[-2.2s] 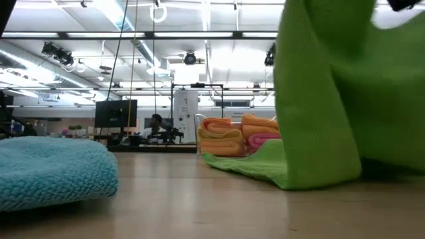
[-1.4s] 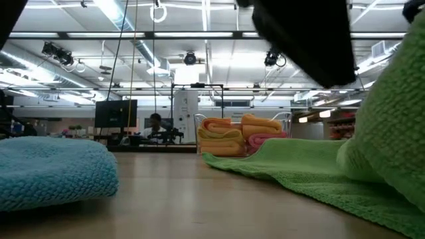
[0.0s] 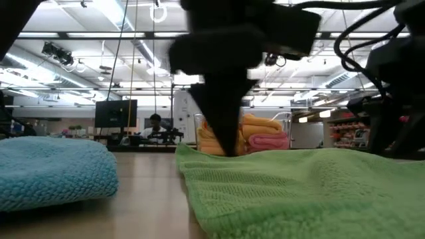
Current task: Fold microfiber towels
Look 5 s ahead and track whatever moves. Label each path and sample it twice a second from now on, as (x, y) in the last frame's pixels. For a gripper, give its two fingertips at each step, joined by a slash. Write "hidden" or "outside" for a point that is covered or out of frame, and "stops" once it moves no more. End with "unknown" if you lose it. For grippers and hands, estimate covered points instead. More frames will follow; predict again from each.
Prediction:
green microfiber towel: (322, 190) (324, 191) (333, 190) stops
robot's left gripper: (230, 151)/(230, 156) (230, 151)/(230, 155) (190, 143)/(189, 146) (195, 116)/(195, 117) (162, 121)/(161, 122) (176, 119)/(179, 120) (186, 149)/(195, 146) (195, 161)/(201, 160) (215, 148)/(215, 148) (209, 160)/(210, 160) (208, 162)/(209, 163)
robot's right gripper: (393, 157)/(369, 154) (396, 175)/(377, 171) (396, 164)/(380, 161) (394, 145)/(378, 142) (397, 145)/(380, 142) (386, 142)/(370, 140) (382, 140)/(366, 138) (378, 138)/(362, 136) (342, 135)/(331, 132) (311, 136)/(307, 136) (323, 163)/(315, 163)

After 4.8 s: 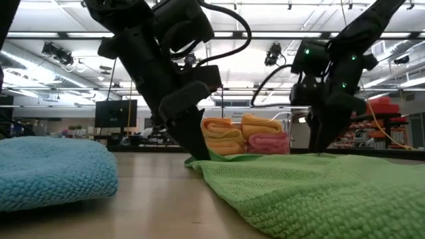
green microfiber towel: (335, 191) (335, 191) (331, 185) (310, 167) (281, 142) (286, 142) (299, 149) (309, 150) (319, 152) (325, 155) (325, 157)
robot's left gripper: (209, 162)/(209, 162) (208, 162)/(208, 162) (208, 159)/(208, 160) (204, 133)/(205, 134) (202, 86)/(203, 86) (228, 91)/(229, 91) (245, 118)/(246, 118) (264, 108)/(265, 106) (288, 125)/(289, 124) (303, 122)/(304, 121) (298, 131)/(299, 130)
robot's right gripper: (318, 153)/(311, 154) (323, 161)/(317, 161) (317, 154)/(316, 154) (298, 126)/(297, 125) (286, 105)/(286, 104) (317, 110)/(316, 109) (351, 115)/(349, 115) (380, 120)/(377, 120) (406, 124)/(401, 124) outside outside

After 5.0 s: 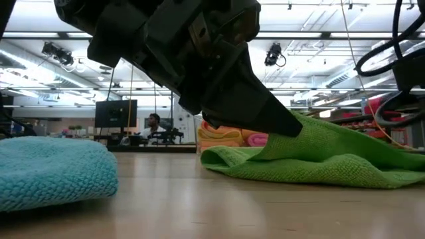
green microfiber towel: (325, 157) (325, 159) (325, 162) (326, 164) (329, 167) (336, 172) (350, 172) (364, 169) stops
robot's left gripper: (298, 131)/(299, 130) (299, 132)/(301, 129) (289, 101)/(292, 90) (257, 149)/(262, 146) (246, 171)/(250, 170) (275, 140)/(278, 132) (295, 112)/(300, 102) (295, 114)/(300, 105) (320, 112)/(330, 105) (350, 133)/(362, 130) (356, 155)/(368, 154)
robot's right gripper: outside outside outside outside/(415, 116) outside/(408, 153) outside/(393, 156) (388, 163)/(368, 151) (379, 141)/(363, 133) outside outside outside

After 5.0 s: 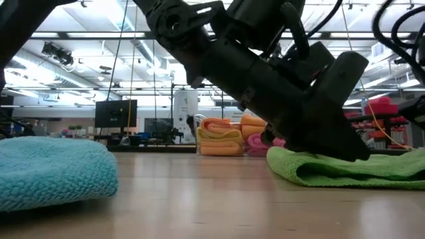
green microfiber towel: (364, 169) (364, 169) (364, 169) (364, 169) (379, 173) stops
robot's left gripper: (356, 155)/(368, 154) (353, 159)/(364, 157) (353, 159)/(364, 157) (351, 160)/(362, 159) (350, 162)/(361, 161) (351, 161)/(361, 160) (351, 164)/(361, 163) stops

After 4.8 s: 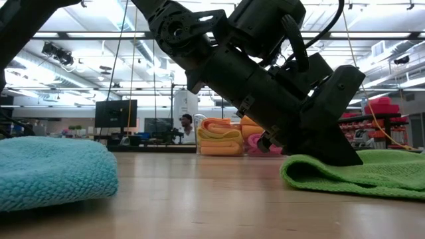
green microfiber towel: (376, 174) (380, 175) (384, 177) (388, 179) (389, 180) (391, 181) (392, 182) stops
robot's left gripper: (350, 166)/(359, 165) (350, 166)/(359, 166) (350, 167)/(359, 166) (371, 168)/(381, 168) (397, 154)/(408, 154) (401, 154)/(414, 154) (400, 154)/(413, 154) (399, 154)/(412, 154) (399, 154)/(412, 154) (399, 154)/(412, 154) (396, 158)/(408, 158)

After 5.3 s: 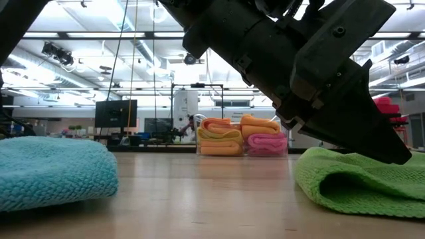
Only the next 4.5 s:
green microfiber towel: (394, 183) (391, 183) (389, 183) (388, 183) (388, 183) (386, 184) (382, 184) (384, 182) (387, 183) (394, 186)

